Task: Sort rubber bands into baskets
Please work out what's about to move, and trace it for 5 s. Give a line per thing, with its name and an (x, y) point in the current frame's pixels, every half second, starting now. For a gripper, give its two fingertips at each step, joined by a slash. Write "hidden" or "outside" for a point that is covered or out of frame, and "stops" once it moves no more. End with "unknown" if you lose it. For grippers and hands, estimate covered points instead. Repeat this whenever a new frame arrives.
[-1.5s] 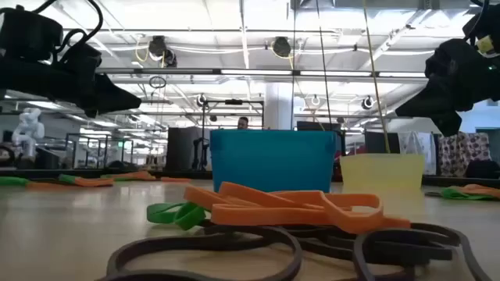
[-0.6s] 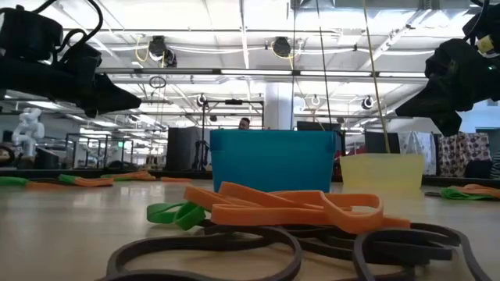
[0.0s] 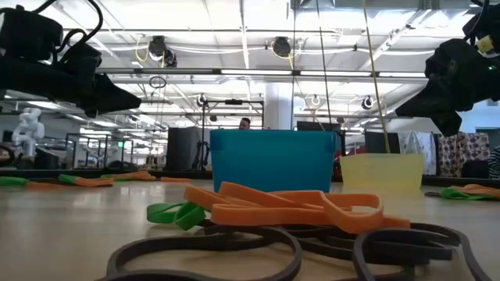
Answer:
robot's left gripper: (140, 106)/(141, 102) (140, 106)/(141, 102) (140, 106)/(141, 102) (140, 106)/(141, 102) (140, 105)/(141, 102) (140, 106)/(142, 96) (144, 68)/(143, 57) (163, 38)/(163, 29) (166, 85)/(164, 78) (165, 97)/(163, 91) (165, 98)/(163, 91)
robot's right gripper: (396, 115)/(396, 115) (396, 115)/(396, 115) (396, 115)/(396, 115) (394, 111)/(394, 111) (388, 102)/(388, 102) (368, 41)/(368, 41) outside outside outside (317, 94)/(314, 118) (332, 151)/(331, 162)

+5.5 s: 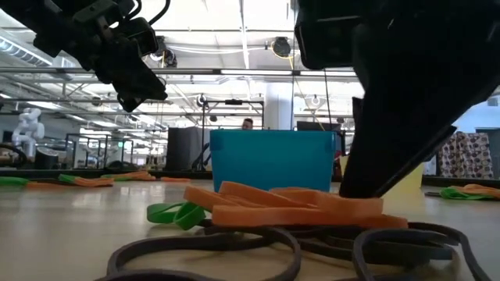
orange rubber band: (327, 203) (336, 204) (311, 140) (278, 75) (280, 121) hidden hidden hidden hidden hidden hidden
orange rubber band: (480, 190) (480, 190) (480, 190) (480, 190) (480, 190) (480, 190) (480, 190) (480, 190) (480, 190) (421, 164) (355, 128)
robot's left gripper: (165, 98)/(163, 91) (165, 98)/(163, 91) (165, 97)/(163, 91) (167, 96)/(164, 90) (170, 101)/(169, 94) (174, 105)/(176, 99) (178, 101)/(181, 95) (178, 102)/(181, 96) (178, 102)/(181, 96) (177, 103)/(180, 97) (164, 111)/(164, 104)
robot's right gripper: (355, 203)/(355, 211) (373, 212)/(373, 215) (313, 110)/(313, 110) (273, 75)/(273, 75) (276, 114)/(278, 116) (307, 93)/(309, 100) (423, 139)/(430, 144) (472, 183)/(482, 184) (464, 193)/(474, 193) (460, 193)/(461, 193) (347, 101)/(347, 101)

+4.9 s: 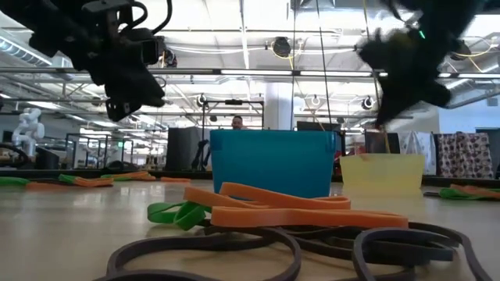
orange rubber band: (373, 144) (284, 66) (237, 84) hidden hidden hidden hidden hidden hidden hidden hidden
orange rubber band: hidden hidden hidden hidden hidden hidden hidden hidden hidden (420, 34) (335, 64)
robot's left gripper: (162, 106)/(162, 98) (168, 130)/(169, 123) (166, 130)/(166, 122) (140, 143)/(142, 136) (144, 133)/(143, 128) (161, 125)/(160, 122) (164, 121)/(163, 118) (163, 121)/(163, 118) (163, 121)/(163, 118) (164, 120)/(164, 117) (154, 127)/(155, 123)
robot's right gripper: (371, 124)/(371, 124) (281, 51)/(281, 51) (240, 74)/(240, 74) (259, 95)/(260, 98) (299, 56)/(297, 68) outside/(488, 47) outside outside outside (486, 45)/(485, 45) (289, 67)/(289, 67)

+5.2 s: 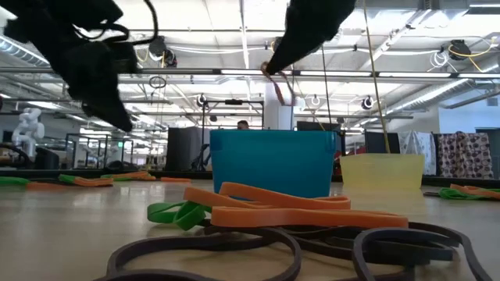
orange rubber band: (176, 180) (176, 180) (176, 180) (176, 180) (176, 180) (176, 175) (175, 153) (174, 130) (217, 93) (241, 91) hidden
robot's left gripper: (129, 130)/(129, 127) (109, 120)/(111, 117) (109, 120)/(111, 117) (106, 121)/(108, 118) (78, 134)/(80, 130) (79, 134)/(81, 130) (80, 133)/(83, 129) (82, 132)/(86, 127) (84, 131)/(86, 128) (89, 130)/(88, 127) (89, 127)/(88, 123)
robot's right gripper: (268, 74)/(268, 74) (254, 99)/(255, 100) (234, 88)/(237, 95) (191, 103)/(199, 107) (171, 154)/(180, 157) (174, 176)/(183, 176) (176, 182)/(177, 182) (172, 121)/(172, 121) (237, 71)/(237, 71) (258, 83)/(258, 83) (262, 83)/(268, 86)

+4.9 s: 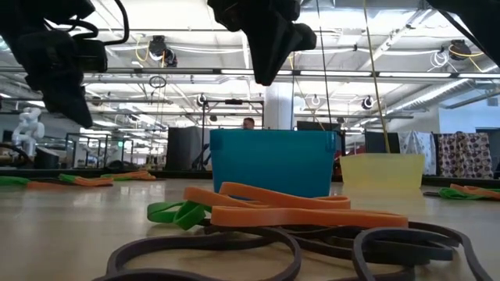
orange rubber band: (95, 182) (95, 182) (95, 182) (95, 182) (95, 182) (107, 179) (130, 148) (190, 73) (255, 78) hidden hidden
robot's left gripper: (90, 127)/(89, 123) (89, 127)/(88, 123) (100, 75)/(101, 69) (94, 68)/(97, 65) (95, 81)/(98, 79) (95, 83)/(97, 81) (89, 84)/(91, 82) (95, 79)/(97, 76) (127, 69)/(129, 63) (121, 63)/(125, 56) (120, 63)/(123, 56)
robot's right gripper: (264, 84)/(268, 86) (178, 52)/(190, 62) (106, 66)/(116, 74) (110, 163)/(119, 165) (99, 168)/(107, 169) (113, 186)/(114, 187) (117, 133)/(117, 134) (207, 81)/(207, 81) (263, 96)/(263, 96) (285, 138)/(286, 134) (296, 127)/(298, 124)

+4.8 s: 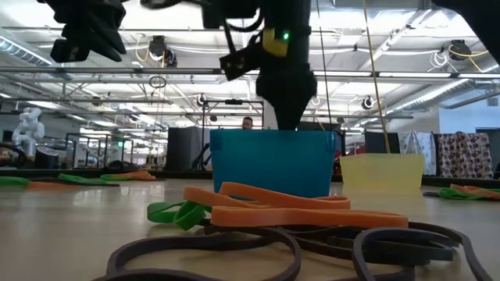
robot's left gripper: (121, 62)/(125, 55) (103, 67)/(104, 61) (69, 93)/(66, 88) (47, 112)/(41, 107) (55, 107)/(50, 102) (56, 108)/(52, 103) (63, 109)/(59, 104) stops
robot's right gripper: (289, 141)/(289, 134) (242, 71)/(258, 85) outside outside outside outside outside outside outside outside outside

